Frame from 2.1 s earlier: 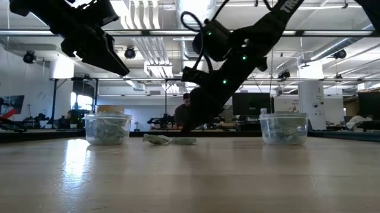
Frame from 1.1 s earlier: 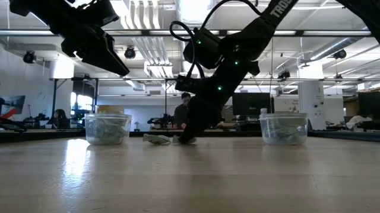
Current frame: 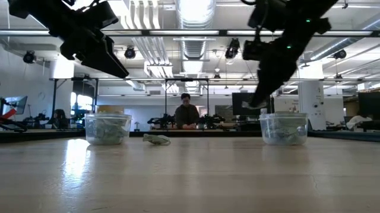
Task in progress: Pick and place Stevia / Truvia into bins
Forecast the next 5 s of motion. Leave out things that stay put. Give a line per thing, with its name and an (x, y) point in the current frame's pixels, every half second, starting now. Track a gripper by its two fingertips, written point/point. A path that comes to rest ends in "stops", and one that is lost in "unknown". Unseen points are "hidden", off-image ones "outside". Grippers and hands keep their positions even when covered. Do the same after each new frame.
green and white sweetener packet: (254, 105) (270, 110) (287, 114) stops
green and white sweetener packet: (157, 140) (157, 140) (157, 140) (157, 140) (157, 140) (157, 140) (157, 140) (150, 136) (136, 126) (122, 116) (108, 116)
green and white sweetener packet: (153, 138) (153, 138) (153, 138) (153, 138) (153, 138) (153, 138) (153, 138) (151, 139) (148, 139) (144, 139) (142, 139)
robot's left gripper: (127, 74)/(125, 75) (127, 76)/(125, 78) (128, 75)/(126, 77) (141, 85)/(139, 87) (157, 114)/(154, 119) (154, 134)/(150, 137) (150, 136)/(149, 138) (151, 133)/(151, 133) (154, 95)/(154, 95) (134, 93)/(134, 93) (105, 109)/(105, 109)
robot's right gripper: (250, 107)/(250, 107) (281, 107)/(281, 107) (285, 110)/(285, 112) (268, 91)/(267, 93) stops

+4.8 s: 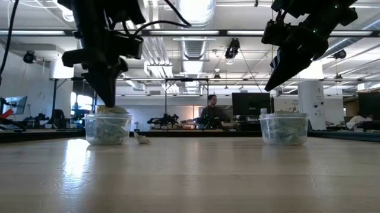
green and white sweetener packet: (113, 111) (105, 119) stops
green and white sweetener packet: (142, 139) (142, 139) (142, 139) (142, 139) (142, 139) (142, 139) (142, 139) (140, 139) (147, 136) (149, 129) (129, 114)
robot's left gripper: (113, 106)/(113, 106) (98, 116)/(98, 116) (103, 114)/(102, 115) (113, 102)/(109, 104) (143, 92)/(140, 93) (148, 115)/(146, 116) (147, 131)/(144, 133) (145, 139)/(141, 140) (142, 140)/(142, 140) (157, 130)/(157, 130) (140, 101)/(140, 101)
robot's right gripper: (268, 90)/(267, 91) (266, 89)/(265, 89) (265, 88)/(265, 89) (264, 87)/(263, 88) (261, 85)/(261, 86) stops

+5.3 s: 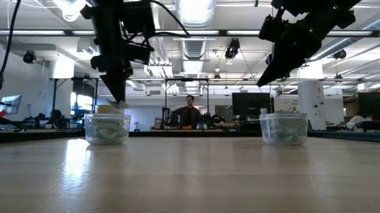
green and white sweetener packet: (118, 105) (113, 117) (112, 120) stops
robot's left gripper: (122, 104)/(122, 104) (117, 116)/(117, 116) (118, 116)/(116, 117) (128, 91)/(126, 90) (145, 50)/(144, 48) (124, 41)/(124, 37) (113, 45)/(112, 41) (104, 50)/(101, 46) (100, 50)/(97, 46) (100, 51)/(97, 47) (99, 57)/(93, 53)
robot's right gripper: (259, 86)/(258, 86) (258, 85)/(257, 86) (258, 86)/(258, 86) (250, 78)/(250, 79) (241, 62)/(240, 62) (260, 28)/(259, 29) (273, 26)/(272, 28) (280, 23)/(279, 25) (297, 19)/(296, 21) (302, 26)/(300, 28) (301, 44)/(299, 45)

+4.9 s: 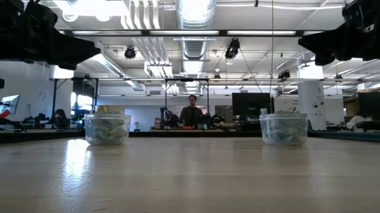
robot's left gripper: (99, 56)/(94, 52) (97, 59)/(90, 55) (95, 58)/(85, 52) (96, 61)/(88, 56) (96, 62)/(88, 56) (97, 64)/(88, 59) stops
robot's right gripper: (300, 41)/(298, 43) (301, 46)/(299, 47) (301, 46)/(299, 47) (301, 43)/(299, 45) (301, 50)/(299, 52) (300, 60)/(298, 61) (317, 38)/(313, 40) (311, 38)/(308, 40) (312, 46)/(308, 47) stops

